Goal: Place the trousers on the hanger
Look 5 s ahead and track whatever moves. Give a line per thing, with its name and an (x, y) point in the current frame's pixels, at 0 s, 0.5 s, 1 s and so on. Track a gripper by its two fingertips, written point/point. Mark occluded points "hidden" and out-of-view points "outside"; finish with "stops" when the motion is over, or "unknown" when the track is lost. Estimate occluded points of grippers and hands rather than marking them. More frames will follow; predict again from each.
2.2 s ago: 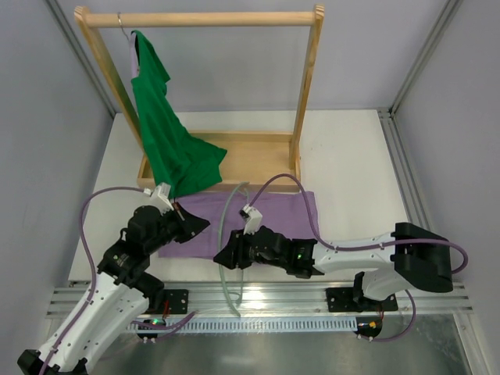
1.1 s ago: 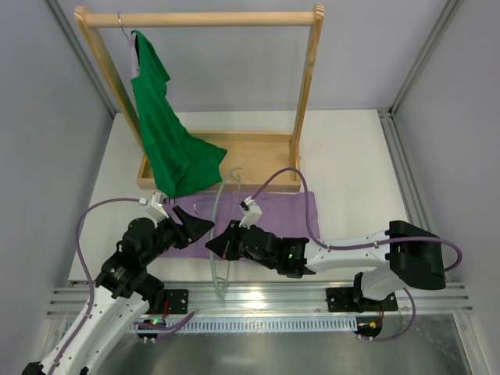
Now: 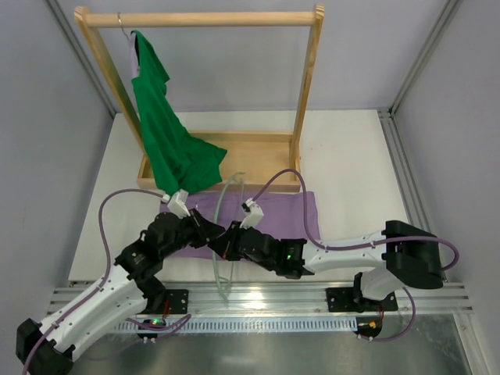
purple trousers: (239, 225) (240, 226) (241, 227) (241, 228) (241, 229) (242, 231) (242, 231) (242, 231) (241, 231) (237, 230) (229, 229)
pale green hanger: (223, 236) (222, 240) (224, 241) (223, 242) (222, 243) (218, 244) (217, 243) (218, 246) (221, 248) stops
robot's left gripper: (223, 229)/(224, 229) (219, 232)/(220, 231) (221, 234)/(222, 234) (222, 236)/(223, 235) (221, 237)/(222, 237) (218, 240)/(219, 239) (219, 240)/(220, 239) (222, 243)/(223, 243) (223, 246)/(224, 245) stops
robot's right gripper: (210, 244)/(210, 244) (229, 252)/(238, 252) (284, 224)/(298, 226) (305, 223)/(324, 230) (312, 241)/(313, 241) (314, 242)/(314, 242) (312, 242)/(312, 242) (312, 242)/(312, 242) (309, 239)/(309, 239) (306, 236)/(306, 236) (278, 233)/(278, 233)

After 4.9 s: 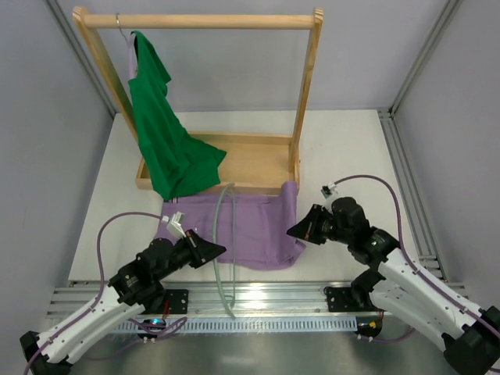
purple trousers: (232, 229) (217, 229) (213, 235) stops
pale green hanger: (223, 249) (223, 249) (223, 249) (223, 249) (223, 249) (225, 249) (226, 250) (229, 250) (236, 250) (244, 249) (250, 250)
robot's left gripper: (224, 248)/(224, 248) (224, 248)/(225, 248) (224, 248)/(225, 247) (224, 248)/(225, 248) (224, 248)/(225, 247) (226, 247)/(228, 247) (229, 250)/(233, 249) (238, 251)/(243, 249) (240, 246)/(247, 244) (230, 245)/(237, 242) (223, 256)/(232, 254)
robot's right gripper: (288, 232)/(288, 232) (242, 238)/(242, 238) (221, 245)/(221, 245) (221, 245)/(228, 246) (217, 241)/(223, 243) (234, 251)/(243, 251) (233, 246)/(250, 242) (235, 259)/(251, 254) (231, 271)/(248, 265) (238, 259)/(255, 256) (258, 255)/(272, 255)

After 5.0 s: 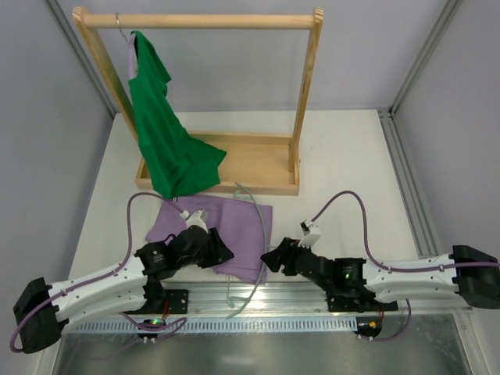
pale green hanger: (250, 250) (250, 250) (250, 250) (250, 250) (250, 250) (249, 250) (243, 251) (243, 251) (245, 251) (249, 251) (267, 247)
robot's left gripper: (223, 257)/(233, 254) (225, 258)/(234, 255) (224, 260)/(232, 257) (223, 261)/(231, 257) (223, 261)/(232, 257) (222, 262)/(230, 258) (222, 263)/(230, 259) (212, 253)/(229, 247) (208, 250)/(229, 246) (220, 247)/(226, 246) (238, 243)/(238, 243)
robot's right gripper: (262, 256)/(275, 257) (262, 252)/(270, 253) (259, 252)/(266, 253) (260, 252)/(268, 253) (259, 252)/(267, 253) (251, 251)/(259, 252) (251, 251)/(252, 251) (251, 250)/(252, 250) (254, 251)/(255, 251) (257, 252)/(258, 252) (277, 250)/(278, 250)

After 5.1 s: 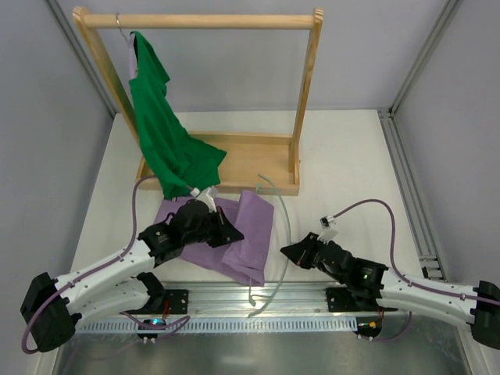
purple trousers: (218, 236) (220, 235) (227, 235) (231, 234) (222, 228) (218, 230) (226, 230) (234, 229) (238, 229) (234, 229) (233, 231)
pale green hanger: (273, 245) (277, 248) (297, 243) (296, 247) (279, 246) (275, 242) (281, 241) (287, 240) stops
robot's left gripper: (242, 236)/(243, 236) (246, 230)/(246, 230) (272, 232)/(272, 232) (272, 227)/(272, 227) (223, 219)/(223, 219) (201, 230)/(201, 230) (226, 230)/(226, 230) (221, 225)/(221, 225) (227, 216)/(227, 216) (202, 218)/(202, 218) (184, 229)/(198, 226)
robot's right gripper: (282, 250)/(283, 250) (286, 255)/(287, 255) (305, 251)/(305, 251) (306, 251)/(307, 252) (289, 248)/(289, 248) (288, 241)/(289, 241) (315, 245)/(316, 245) (309, 240)/(310, 241) (303, 239)/(304, 239) (302, 240)/(303, 240) (299, 243)/(300, 243)

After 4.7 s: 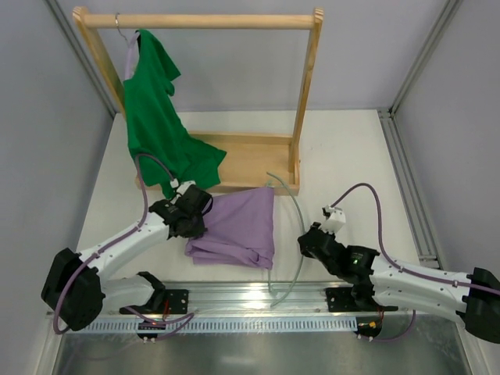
purple trousers: (233, 229) (233, 232) (231, 234) (233, 235) (235, 238) (239, 241) (240, 243) (239, 242) (239, 240) (243, 238) (246, 237)
pale green hanger: (288, 240) (288, 245) (286, 246) (285, 247) (288, 249) (294, 252) (296, 254) (295, 254) (295, 252) (300, 248) (304, 249)
robot's left gripper: (197, 231)/(198, 231) (203, 221)/(214, 218) (202, 246)/(210, 244) (243, 253)/(250, 252) (226, 252)/(236, 251) (207, 232)/(209, 232) (207, 214)/(213, 213) (208, 221)/(211, 220) (218, 204)/(227, 202) (234, 250)/(241, 247) (230, 237)/(238, 234)
robot's right gripper: (301, 239)/(302, 239) (298, 243)/(299, 243) (297, 245)/(298, 245) (296, 246)/(297, 246) (299, 246)/(299, 246) (308, 252)/(309, 252) (308, 254)/(309, 254) (307, 253)/(308, 253) (306, 249)/(307, 249) (311, 243)/(312, 243) (316, 246)/(317, 247)

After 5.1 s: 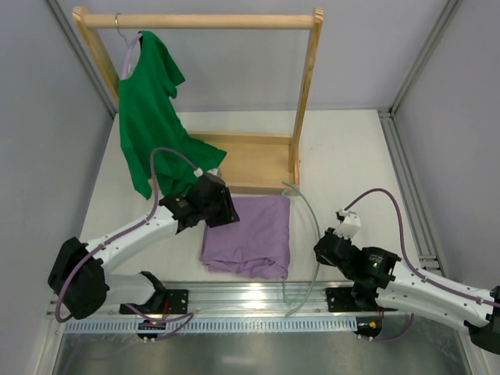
purple trousers: (247, 237) (250, 237) (248, 230) (247, 225) (245, 224) (252, 222) (259, 221) (266, 220) (277, 212) (288, 205) (293, 192)
pale green hanger: (305, 249) (308, 248) (304, 238) (301, 234) (298, 231) (303, 225) (308, 219) (313, 213) (313, 201) (309, 185) (305, 177)
robot's left gripper: (229, 222)/(238, 219) (205, 248)/(207, 248) (228, 195)/(241, 192) (290, 192)/(305, 182) (300, 191)/(308, 182) (307, 185)/(308, 185) (313, 178)/(313, 177) (312, 172)/(312, 172) (312, 150)/(312, 150) (287, 133)/(289, 122) (255, 147)/(258, 140)
robot's right gripper: (316, 248)/(317, 248) (320, 247)/(321, 247) (316, 233)/(317, 233) (313, 222)/(314, 222) (309, 219)/(310, 219) (304, 220)/(309, 220) (299, 228)/(310, 227) (308, 232)/(313, 231) (309, 214)/(311, 214) (302, 187)/(304, 187) (295, 170)/(297, 170)

